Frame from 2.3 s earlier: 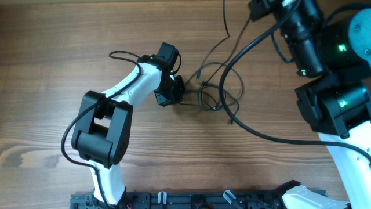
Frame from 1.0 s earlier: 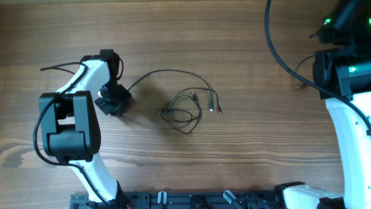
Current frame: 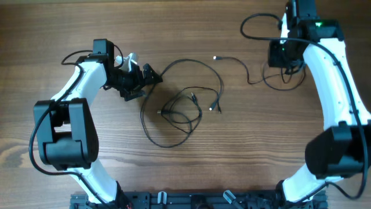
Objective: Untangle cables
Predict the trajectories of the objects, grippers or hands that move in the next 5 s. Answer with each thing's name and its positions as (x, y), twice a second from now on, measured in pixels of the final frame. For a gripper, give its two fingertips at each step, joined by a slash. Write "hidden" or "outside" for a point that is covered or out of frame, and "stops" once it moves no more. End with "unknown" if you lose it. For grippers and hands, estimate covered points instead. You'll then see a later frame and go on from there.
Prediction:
black cable with silver plug: (270, 74) (271, 78) (272, 80) (272, 80) (272, 80) (275, 80) (285, 82) (308, 84) (332, 85) (336, 84) (336, 84)
robot's right gripper: (276, 63)/(277, 63) (286, 94)/(286, 94) (279, 88)/(308, 90) (258, 69)/(279, 65) (257, 80)/(272, 71) (261, 83)/(264, 81) (270, 76)/(270, 76) (303, 70)/(303, 70) (321, 71)/(331, 74) (312, 66)/(337, 73) (285, 57)/(303, 70)

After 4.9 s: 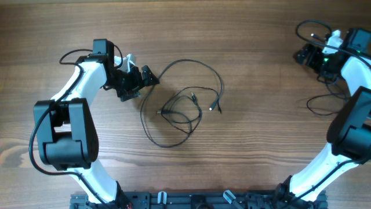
thin coiled black cable: (188, 109) (188, 109) (183, 112) (176, 117) stops
robot's left gripper: (141, 94)/(159, 82) (141, 94)/(159, 82) (141, 94)/(159, 82) (141, 94)/(159, 82) (141, 94)/(159, 82) (141, 94)/(159, 82) (141, 94)/(159, 82) (141, 94)/(159, 82) (141, 93)/(159, 82) (93, 90)/(111, 73) (79, 99)/(99, 81)
robot's right gripper: (294, 55)/(314, 67) (239, 68)/(259, 77) (187, 88)/(209, 92) (165, 112)/(187, 109) (157, 115)/(178, 106) (170, 106)/(190, 93) (160, 103)/(182, 92) (163, 105)/(164, 105) (147, 110)/(148, 110) (135, 100)/(147, 96) (126, 114)/(141, 109)

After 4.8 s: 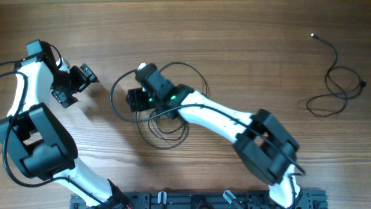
thick dark grey cable: (171, 106) (173, 106) (162, 100) (187, 67) (254, 46) (263, 47) (276, 58) (281, 74) (288, 79) stops
thin coiled black cable: (174, 118) (174, 118) (168, 116) (161, 95) (174, 85) stops
robot's right gripper: (127, 101)/(144, 97) (136, 113)/(137, 113) (122, 100)/(122, 100) outside (205, 15)/(206, 15) outside (285, 47)/(285, 47) (287, 92)/(288, 92) (303, 114)/(303, 115) (285, 80)/(312, 89) (306, 44)/(337, 49)

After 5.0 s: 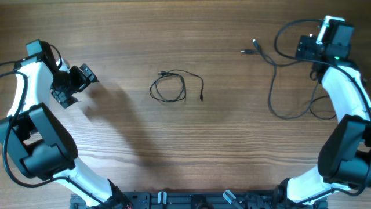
thick dark grey cable: (287, 81) (286, 82) (285, 82) (278, 82) (271, 78) (269, 72) (262, 70) (261, 70) (261, 73) (266, 75) (293, 76)
robot's right gripper: (306, 44)/(337, 49) (308, 68)/(320, 72) (309, 62)/(326, 68) (284, 74)/(287, 75) (250, 86)/(260, 84) (263, 72)/(291, 64) (253, 52)/(266, 50) (254, 49)/(257, 48) (259, 60)/(277, 57) (265, 69)/(272, 69) (299, 79)/(300, 79)

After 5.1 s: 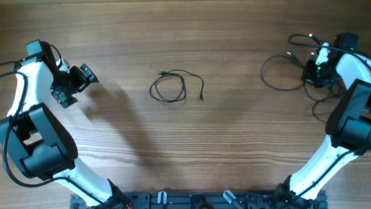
thick dark grey cable: (299, 76) (309, 75) (313, 74) stops
thin coiled black cable: (174, 86) (174, 86) (174, 86) (174, 86) (174, 86) (177, 86) (179, 90) (184, 91) (179, 86) (183, 85) (194, 84)
robot's right gripper: (305, 80)/(305, 81) (315, 75)/(321, 78) (310, 66)/(321, 71) (237, 55)/(237, 55) (177, 74)/(184, 65) (168, 84)/(174, 77) (136, 105)/(148, 95) (170, 113)/(174, 109) (156, 98)/(163, 88) (158, 105)/(168, 90) (199, 104)/(204, 94)

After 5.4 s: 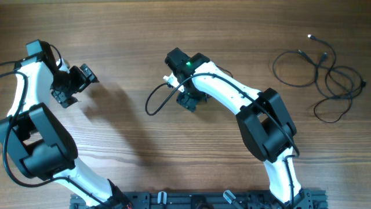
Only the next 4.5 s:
thin coiled black cable: (203, 84) (203, 84) (203, 84) (201, 88) (198, 86) (197, 68) (223, 45) (257, 36) (259, 42) (253, 48)
robot's right gripper: (189, 107)/(198, 92) (173, 87)/(187, 80) (177, 95)/(189, 89) (184, 98)/(186, 97) (170, 109)/(170, 108) (158, 59)/(158, 59) (208, 17)/(208, 17) (258, 5)/(258, 5) (248, 31)/(252, 31) (228, 38)/(251, 34)

